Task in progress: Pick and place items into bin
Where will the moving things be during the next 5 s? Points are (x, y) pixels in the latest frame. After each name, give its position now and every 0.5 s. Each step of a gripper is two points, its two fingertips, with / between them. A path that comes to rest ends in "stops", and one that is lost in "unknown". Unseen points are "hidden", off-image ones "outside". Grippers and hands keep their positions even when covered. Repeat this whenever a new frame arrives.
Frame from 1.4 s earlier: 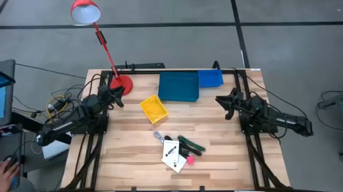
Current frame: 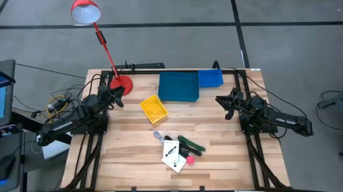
robot's right gripper: (215, 99)/(215, 97) (215, 99)/(215, 97) (215, 99)/(215, 97) (215, 99)/(215, 97) (215, 99)/(215, 97) (215, 99)/(215, 97) (215, 99)/(215, 97) (215, 99)/(215, 97) (215, 99)/(216, 97) (218, 96)/(218, 94) (212, 109)/(212, 106)

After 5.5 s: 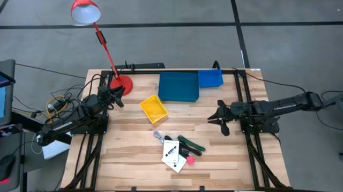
robot's right gripper: (207, 123)/(207, 120) (209, 137)/(208, 134) (205, 145)/(204, 142) (203, 147)/(203, 145) (205, 142)/(204, 140) (208, 148)/(207, 145) (206, 148)/(205, 143) (205, 150)/(204, 146) (205, 151)/(204, 147) stops

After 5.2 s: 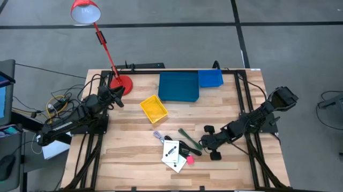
green bundled cable: (191, 139) (190, 132) stops
robot's right gripper: (203, 147)/(203, 147) (201, 138)/(201, 138) (200, 135)/(200, 135) (200, 131)/(200, 131) (201, 127)/(201, 127) (199, 132)/(199, 131) (196, 136)/(196, 131) (195, 136)/(196, 129) (195, 137)/(195, 131) (194, 138)/(195, 132) (194, 134)/(194, 132)

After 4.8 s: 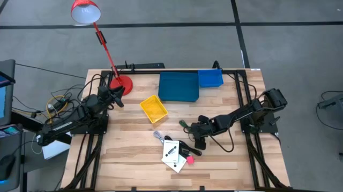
green bundled cable: (191, 130) (189, 129) (189, 115) (190, 101) (190, 87) (188, 82) (186, 77) (185, 78) (185, 84) (185, 89) (185, 89)
robot's right gripper: (194, 137)/(195, 131) (193, 130)/(193, 129) (193, 122)/(193, 122) (196, 105)/(196, 105) (196, 90)/(196, 89) (189, 82)/(189, 82) (191, 78)/(191, 78) (190, 78)/(191, 76) (189, 83)/(190, 81) (189, 101)/(189, 99) (186, 106)/(186, 105)

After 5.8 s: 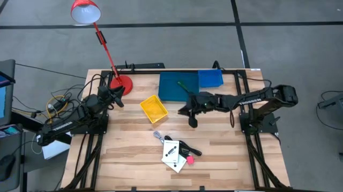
robot's right gripper: (178, 114)/(178, 112) (180, 122)/(180, 120) (182, 131)/(182, 130) (178, 134)/(178, 132) (176, 138)/(176, 135) (176, 141)/(176, 136) (176, 140)/(176, 134) (176, 143)/(176, 138) stops

